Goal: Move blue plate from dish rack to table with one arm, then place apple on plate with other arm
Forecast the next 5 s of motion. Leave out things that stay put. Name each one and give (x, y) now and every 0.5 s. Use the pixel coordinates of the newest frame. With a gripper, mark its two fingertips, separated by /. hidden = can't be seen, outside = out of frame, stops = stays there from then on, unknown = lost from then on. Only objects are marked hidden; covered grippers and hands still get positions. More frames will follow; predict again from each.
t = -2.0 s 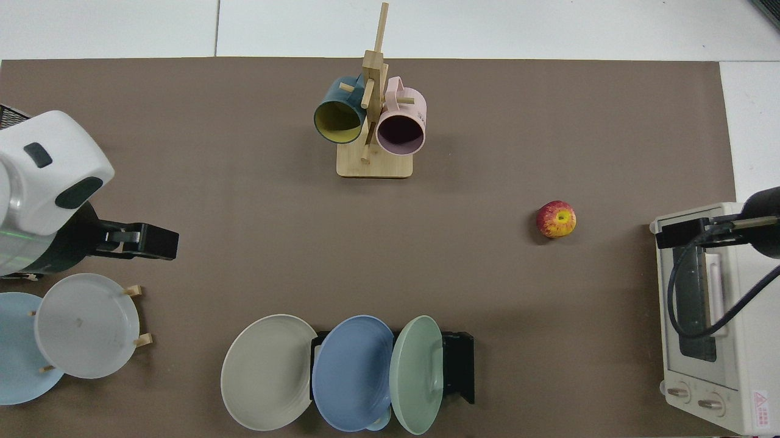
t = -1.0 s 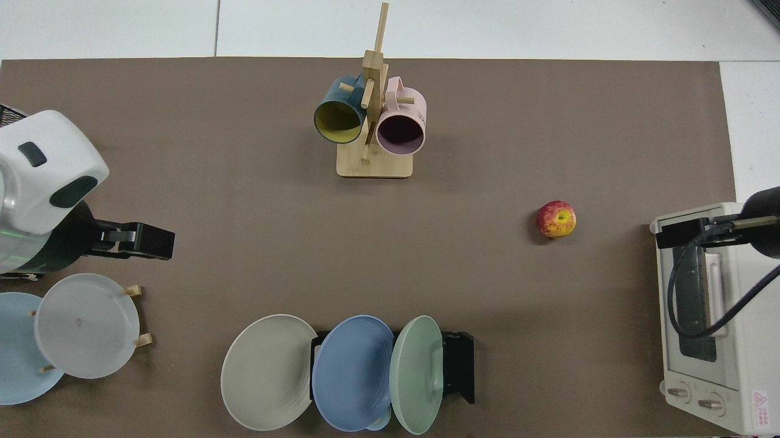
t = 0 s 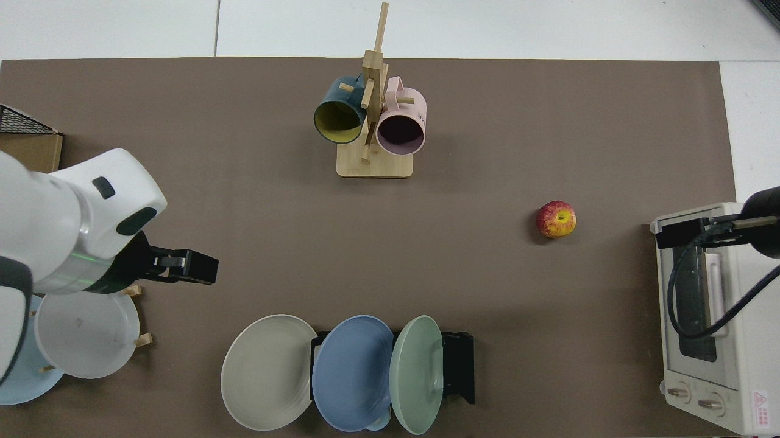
blue plate: (353, 372) (353, 372) (353, 372) (353, 372) (354, 373) (351, 374) (337, 356) (317, 303) (313, 260) (333, 255) (360, 266)
robot's left gripper: (207, 276)/(139, 272) (309, 315)/(255, 307) (339, 335)/(290, 327) (358, 350)/(310, 342) (348, 354)/(315, 349) (334, 352)/(327, 351) (315, 346)/(308, 345) (279, 255)/(272, 255) (290, 227)/(284, 228) (328, 244)/(319, 245) (341, 244)/(301, 245)

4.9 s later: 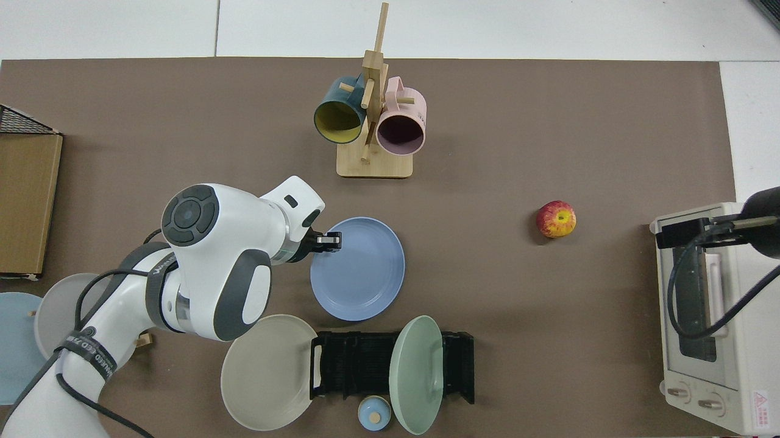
robot's left gripper: (340, 245)/(307, 246) (303, 226)/(257, 224) (223, 227)/(160, 217) (192, 237)/(120, 225) (182, 236)/(110, 227) (172, 233)/(100, 227) (162, 234)/(89, 228) stops
robot's right gripper: (722, 238)/(661, 241) (722, 238)/(661, 241) (722, 238)/(661, 241) (722, 238)/(661, 241) (722, 238)/(662, 241) (708, 206)/(646, 207) (603, 192)/(555, 196) (578, 203)/(536, 208) (573, 208)/(532, 214) (573, 213)/(532, 219) (565, 217)/(536, 222)

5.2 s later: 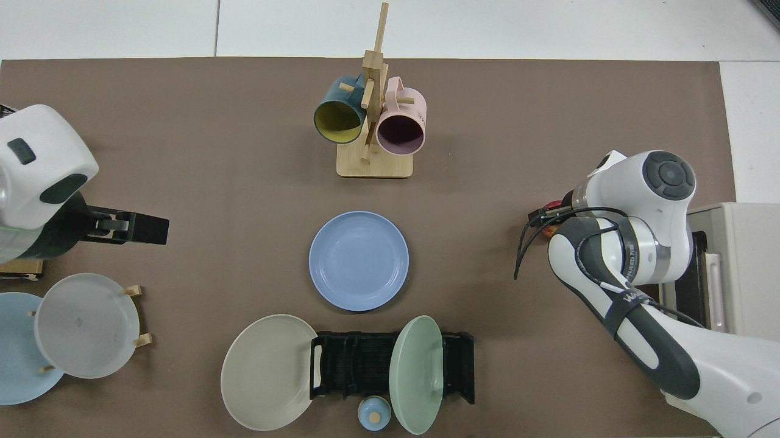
red-yellow apple: (557, 219) (543, 207) (438, 243) hidden hidden hidden hidden (358, 264) stops
robot's right gripper: (565, 217)/(535, 222) (551, 204)/(519, 208) (447, 238)/(413, 244) (392, 251)/(359, 259) (380, 257)/(348, 265) (377, 258)/(346, 267) (385, 253)/(343, 264) (483, 204)/(435, 207) (602, 204)/(550, 208) (674, 222)/(616, 225) (684, 222)/(625, 225)

